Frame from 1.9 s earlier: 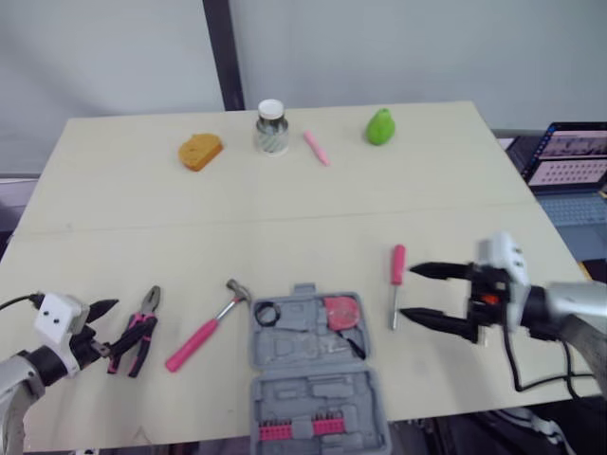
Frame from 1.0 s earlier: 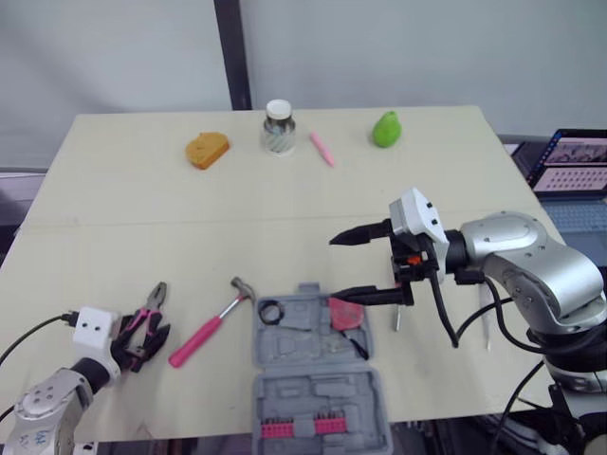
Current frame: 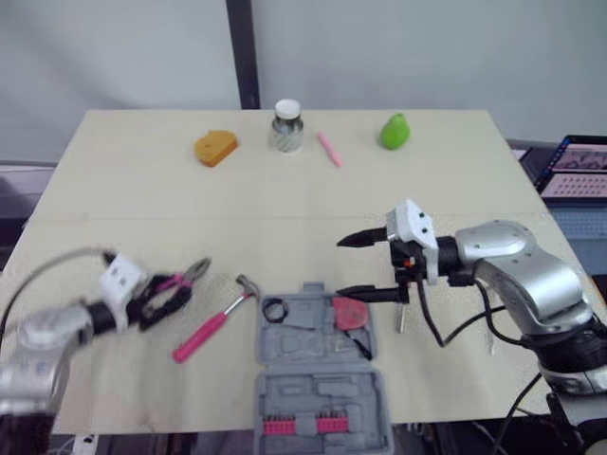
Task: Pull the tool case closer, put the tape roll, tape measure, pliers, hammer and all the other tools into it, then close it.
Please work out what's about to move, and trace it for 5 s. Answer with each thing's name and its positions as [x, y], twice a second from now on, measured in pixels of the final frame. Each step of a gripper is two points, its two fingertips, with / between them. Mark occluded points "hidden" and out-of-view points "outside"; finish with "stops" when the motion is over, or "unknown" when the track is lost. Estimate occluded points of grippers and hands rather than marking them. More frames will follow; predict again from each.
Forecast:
pink and black pliers: [171, 293] [207, 291] [243, 288] [272, 286] [273, 287] [274, 287] [288, 299] [305, 315] [298, 337] [296, 341] [297, 342]
clear tester screwdriver: [490, 318] hidden hidden hidden hidden hidden hidden [481, 308] hidden [483, 310] [483, 310]
left gripper: [171, 277]/[191, 289] [211, 274]/[226, 292] [251, 272]/[260, 295] [284, 270]/[289, 297] [285, 271]/[290, 297] [285, 271]/[291, 298] [247, 289]/[254, 326] [199, 311]/[208, 361] [193, 348]/[200, 405] [197, 341]/[205, 397] [199, 340]/[207, 394]
right gripper: [336, 245]/[336, 292] [323, 256]/[323, 291] [310, 268]/[311, 290] [299, 278]/[300, 289] [297, 279]/[299, 289] [295, 280]/[297, 289] [314, 294]/[315, 302] [337, 310]/[338, 318] [327, 329]/[328, 338] [321, 336]/[322, 345] [320, 335]/[322, 350]

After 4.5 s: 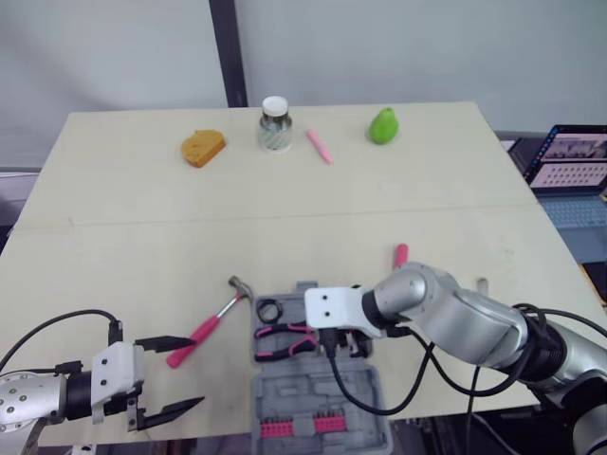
left gripper: [197, 341]/[205, 397] [199, 340]/[207, 394] [201, 338]/[209, 391] [202, 337]/[212, 389] [211, 329]/[220, 381] [214, 327]/[223, 378] [215, 325]/[225, 376] [216, 323]/[227, 373] [218, 321]/[230, 370] [206, 306]/[220, 349] [167, 290]/[189, 321]
right gripper: [321, 336]/[322, 345] [320, 335]/[322, 350] [320, 334]/[322, 356] [318, 330]/[321, 357] [287, 316]/[292, 326] [287, 326]/[290, 332] [288, 328]/[290, 333] [289, 331]/[291, 335] [289, 332]/[291, 337] [347, 324]/[349, 329] [461, 314]/[455, 321]

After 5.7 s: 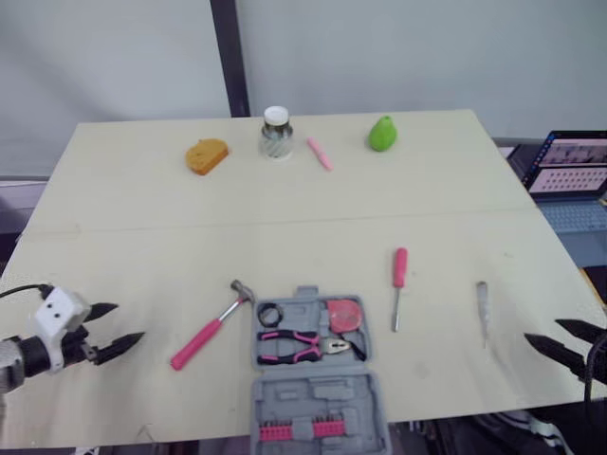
pink and black pliers: [301, 347] [303, 347] [304, 346] [306, 346] [308, 336] [312, 321] [313, 310] [311, 304] stops
grey tool case: [317, 375] [319, 375] [321, 375] [322, 375] [321, 364] [324, 351] [325, 337] [323, 329] stops
black tape roll: [270, 315] [272, 314] [273, 314] [275, 314] [278, 304] [283, 291] [284, 281] [282, 275] stops
pink tape measure: [344, 316] [346, 316] [347, 316] [349, 316] [350, 308] [354, 296] [354, 284] [351, 278] stops
left gripper: [119, 305]/[145, 332] [167, 327]/[185, 346] [215, 349]/[224, 360] [263, 371]/[264, 374] [268, 357]/[269, 360] [273, 340]/[274, 344] [275, 328]/[276, 331] [274, 322]/[275, 325] [274, 321]/[274, 324] [263, 321]/[264, 324] [209, 313]/[218, 321]
right gripper: [555, 320]/[524, 335] [494, 335]/[474, 346] [434, 349]/[424, 357] [374, 364]/[374, 368] [372, 357]/[372, 361] [374, 342]/[374, 346] [371, 328]/[372, 331] [368, 321]/[369, 324] [367, 321]/[368, 324] [380, 321]/[380, 325] [451, 321]/[442, 327]

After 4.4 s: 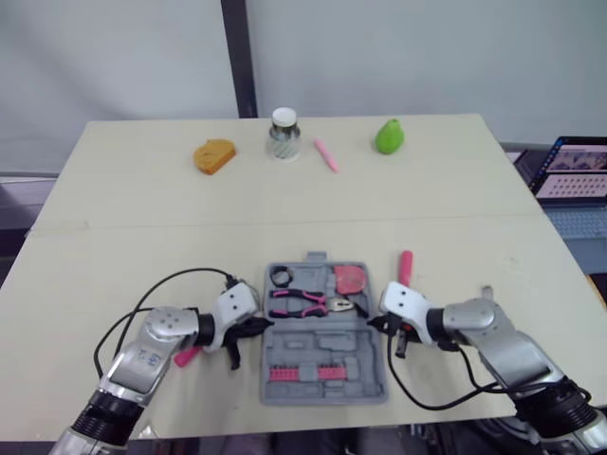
clear tester screwdriver: [489, 318] [488, 316] [486, 314] [485, 313] [485, 313] [485, 313] [502, 324] [502, 324] [502, 324] [497, 324] [491, 324]
left gripper: [273, 322]/[273, 325] [220, 315]/[227, 322] [167, 307]/[181, 318] [114, 300]/[136, 315] [83, 318]/[115, 336] [258, 271]/[271, 311] [271, 270]/[283, 312] [299, 283]/[306, 331] [327, 295]/[330, 350] [334, 297]/[336, 353] [333, 296]/[335, 351]
right gripper: [366, 321]/[367, 324] [437, 321]/[430, 326] [508, 321]/[492, 329] [580, 321]/[555, 331] [587, 320]/[550, 328] [513, 302]/[472, 305] [516, 282]/[473, 290] [517, 299]/[477, 304] [518, 316]/[480, 319] [507, 323]/[480, 326] [497, 325]/[486, 328]

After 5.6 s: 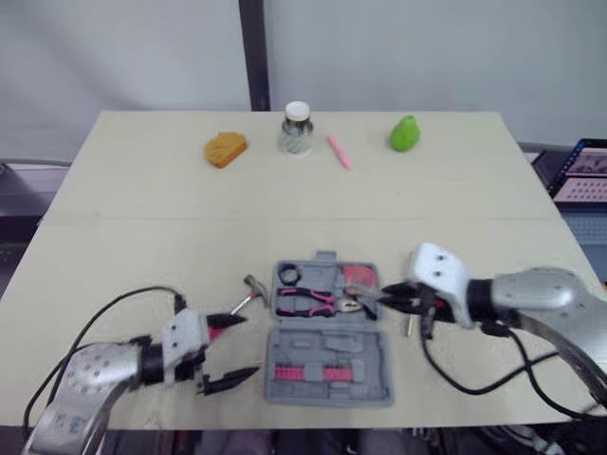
clear tester screwdriver: [377, 295] [329, 338] [321, 331] [306, 331] [305, 331] [303, 333] [303, 335] [303, 335] [302, 332] stops
left gripper: [247, 318]/[260, 368] [228, 359]/[245, 414] [229, 355]/[248, 409] [232, 348]/[251, 400] [233, 346]/[252, 398] [233, 346]/[252, 398] [234, 344]/[253, 396] [235, 342]/[254, 394] [236, 342]/[255, 394] [239, 340]/[258, 392] [241, 334]/[260, 384]
right gripper: [381, 289]/[377, 300] [339, 335]/[339, 342] [329, 327]/[329, 335] [315, 327]/[315, 335] [312, 327]/[312, 335] [309, 330]/[309, 337] [309, 331]/[309, 338] [309, 331]/[309, 338] [307, 325]/[306, 346] [298, 317]/[294, 343] [302, 320]/[302, 327]

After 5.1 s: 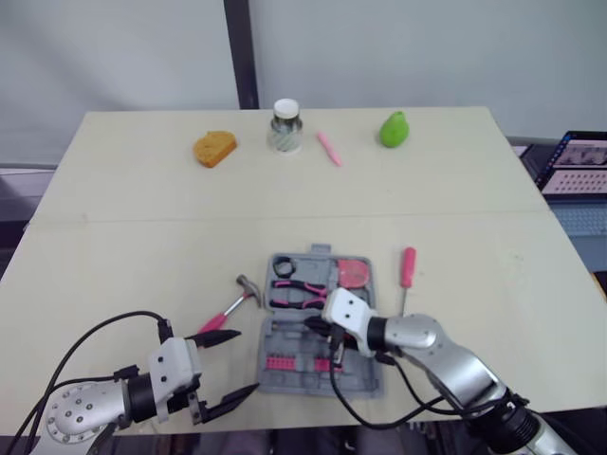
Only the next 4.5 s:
pink and black pliers: [311, 296] [312, 296] [317, 300] [318, 302] [318, 305] [318, 306] [317, 305] [315, 303] stops
grey tool case: [321, 322] [322, 323] [325, 327] [326, 330] [326, 332] [326, 333] [326, 333] [324, 331] stops
clear tester screwdriver: [303, 327] [303, 328] [307, 331] [309, 334] [310, 336] [310, 337] [309, 337] [307, 335] stops
black tape roll: [285, 267] [285, 267] [290, 271] [291, 274] [292, 277] [292, 278] [290, 277] [288, 274] stops
pink tape measure: [353, 274] [354, 274] [358, 279] [358, 282] [358, 285] [358, 286] [357, 285] [356, 281] stops
left gripper: [241, 333]/[260, 383] [241, 333]/[260, 383] [241, 333]/[260, 383] [241, 330]/[260, 380] [242, 327]/[260, 378] [242, 328]/[261, 378] [244, 326]/[263, 376] [248, 321]/[266, 369] stops
right gripper: [303, 320]/[304, 324] [305, 323]/[306, 327] [309, 327]/[310, 331] [310, 329]/[311, 333] [311, 332]/[312, 336] [311, 333]/[312, 337] [311, 330]/[312, 334] [312, 320]/[313, 324] [320, 315]/[321, 318] [309, 334]/[310, 337]

